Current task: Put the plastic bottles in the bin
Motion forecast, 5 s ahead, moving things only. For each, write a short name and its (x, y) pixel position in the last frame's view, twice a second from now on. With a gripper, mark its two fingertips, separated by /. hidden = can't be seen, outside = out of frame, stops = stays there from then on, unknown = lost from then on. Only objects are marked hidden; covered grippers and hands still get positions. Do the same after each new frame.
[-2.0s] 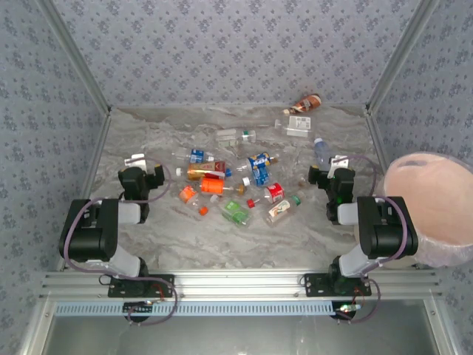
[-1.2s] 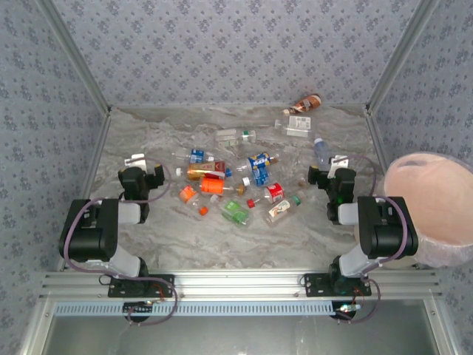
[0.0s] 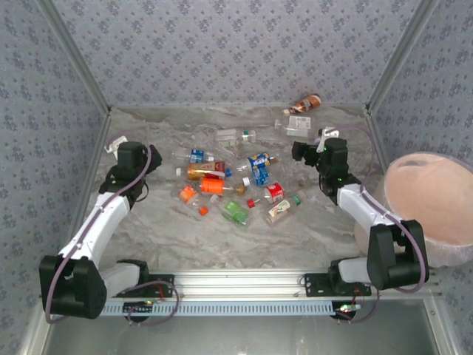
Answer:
clear bottle with orange cap and label: (190, 197) (190, 197) (190, 197) (189, 198) (196, 185) (204, 168) (235, 152) (250, 150) (257, 150) (290, 138) (330, 121)
robot's left gripper: (126, 167)/(149, 152) (170, 205)/(192, 189) (183, 205)/(204, 190) (186, 211)/(203, 199) (186, 210)/(199, 203) (194, 184)/(207, 183) (238, 161)/(245, 164) (254, 160)/(259, 164) (254, 159)/(261, 165) (244, 154)/(256, 160) (214, 152)/(234, 150)
robot's right gripper: (299, 143)/(324, 146) (295, 146)/(317, 154) (293, 149)/(314, 158) (293, 152)/(315, 160) (290, 152)/(313, 159) (280, 141)/(301, 147) (255, 132)/(266, 137) (245, 137)/(253, 138) (246, 140)/(252, 140) (273, 124)/(285, 123) (362, 117)/(383, 118)

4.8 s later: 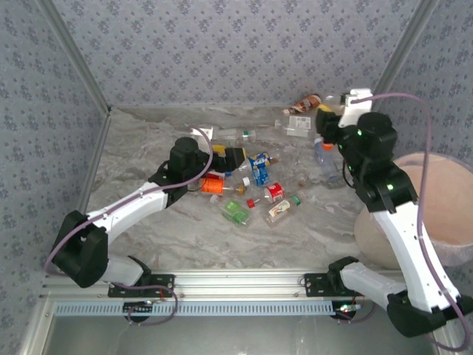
clear bottle with orange cap and label: (330, 121) hidden hidden hidden hidden hidden hidden (389, 195) stops
clear bottle with cream label and green neck band: (282, 209) (282, 209) (282, 209) (282, 209) (282, 209) (282, 209) (282, 209) (282, 209) (282, 209) (290, 210) (294, 211)
pink bin with plastic liner: (423, 209) (423, 209) (422, 209) (419, 207) (417, 205) (414, 203) stops
robot's left gripper: (225, 148)/(244, 150) (215, 152)/(234, 149) (220, 147)/(239, 144) (221, 151)/(240, 147) (221, 152)/(240, 147) (212, 154)/(231, 147) (187, 166)/(206, 153) (179, 173)/(199, 160) (177, 172)/(198, 160) (175, 175)/(195, 162) (172, 177)/(192, 164)
robot's right gripper: (324, 108)/(342, 107) (399, 141)/(420, 147) (417, 167)/(434, 177) (406, 159)/(421, 168) (401, 153)/(422, 166) (399, 147)/(425, 164) (318, 129)/(344, 136) (287, 162)/(311, 174) (278, 192)/(300, 208) (278, 206)/(295, 221) (282, 210)/(298, 224)

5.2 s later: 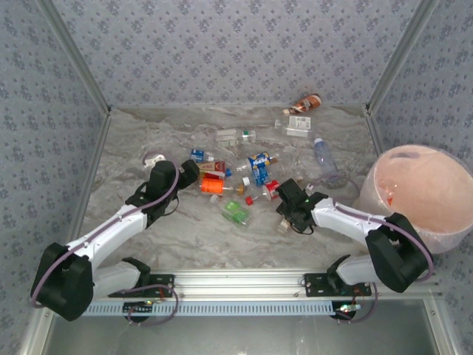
clear bottle with cream label and green neck band: (293, 211) (293, 192) (290, 150) (319, 115) (365, 124) (409, 158) (446, 189) (445, 190) hidden hidden hidden
robot's left gripper: (171, 177)/(191, 165) (175, 176)/(195, 164) (183, 173)/(203, 162) (188, 171)/(208, 159) (191, 164)/(210, 152) (193, 159)/(212, 147) (193, 163)/(212, 149) (190, 165)/(209, 151) (185, 171)/(204, 156) (181, 175)/(200, 159) (176, 180)/(192, 161)
robot's right gripper: (284, 210)/(297, 221) (281, 188)/(295, 193) (275, 147)/(290, 147) (300, 107)/(320, 105) (384, 108)/(406, 114) (435, 164)/(453, 177) (441, 187)/(456, 201) (438, 187)/(456, 206) (433, 173)/(455, 197) (398, 147)/(424, 168) (329, 131)/(354, 133)

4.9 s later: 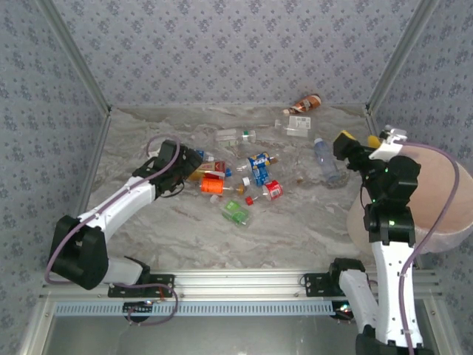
amber tea bottle with red and gold label: (203, 171) (204, 171) (205, 169) (210, 165) (224, 159) (238, 153) (249, 150) (251, 148) (276, 143) (343, 127) (404, 131)
cola bottle with red cap and label: (272, 190) (272, 190) (272, 190) (273, 191) (277, 196) (281, 202) (284, 207) (287, 210) stops
robot's left gripper: (177, 178)/(194, 160) (180, 184)/(191, 162) (194, 178)/(199, 162) (197, 173)/(201, 159) (200, 153)/(207, 142) (227, 139)/(236, 135) (239, 140)/(247, 138) (240, 140)/(252, 136) (234, 136)/(248, 132) (223, 141)/(239, 135) (222, 141)/(239, 135)
robot's right gripper: (343, 132)/(368, 138) (291, 134)/(317, 129) (271, 145)/(297, 135) (266, 150)/(292, 140) (262, 153)/(286, 147) (247, 158)/(269, 155) (242, 162)/(258, 160) (243, 162)/(255, 160) (264, 153)/(280, 151) (319, 133)/(342, 132) (398, 136)/(421, 147)

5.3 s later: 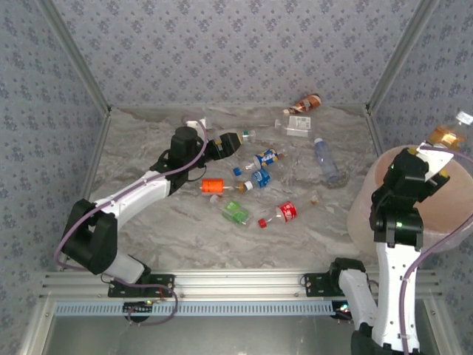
amber tea bottle with red and gold label: (435, 150) (436, 178) hidden hidden hidden (396, 212) stops
cola bottle with red cap and label: (288, 211) (288, 211) (288, 211) (288, 211) (288, 211) (288, 211) (288, 211) (288, 210) (286, 205) (287, 196) (293, 175)
robot's left gripper: (221, 144)/(239, 138) (220, 146)/(238, 140) (220, 146)/(238, 139) (217, 149)/(235, 141) (213, 153)/(232, 144) (205, 160)/(223, 148) (203, 160)/(220, 149) (200, 164)/(218, 153) (199, 166)/(217, 155) stops
robot's right gripper: (417, 154)/(438, 170) (411, 184)/(430, 201) (408, 180)/(435, 206) (401, 167)/(428, 193) (339, 142)/(365, 152) (284, 154)/(309, 162) (294, 175)/(313, 196) (298, 187)/(312, 207) (294, 189)/(306, 204) (294, 171)/(304, 179) (296, 155)/(308, 159)

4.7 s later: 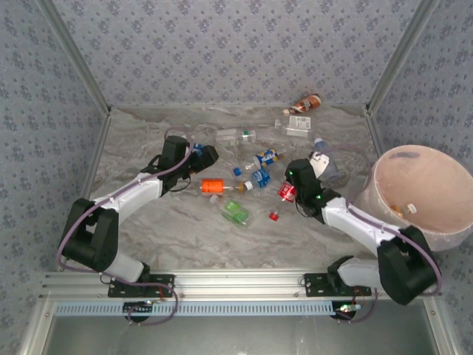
cola bottle with red cap and label: (289, 189) (296, 165) (315, 144) (358, 126) (414, 122) (419, 153) hidden hidden hidden hidden (399, 189)
robot's left gripper: (196, 165)/(214, 154) (195, 165)/(213, 153) (195, 166)/(212, 153) (195, 165)/(212, 152) (196, 164)/(213, 151) (203, 160)/(219, 147) (209, 159)/(225, 146) (208, 161)/(224, 147) (205, 163)/(222, 149) (197, 169)/(215, 154) (176, 180)/(193, 162)
robot's right gripper: (296, 165)/(306, 171) (295, 142)/(307, 143) (308, 121)/(323, 119) (352, 101)/(371, 101) (414, 101)/(435, 106) (427, 134)/(444, 142) (395, 149)/(424, 162) (380, 140)/(412, 151) (352, 130)/(383, 138) (268, 157)/(294, 151) (232, 206)/(252, 190)

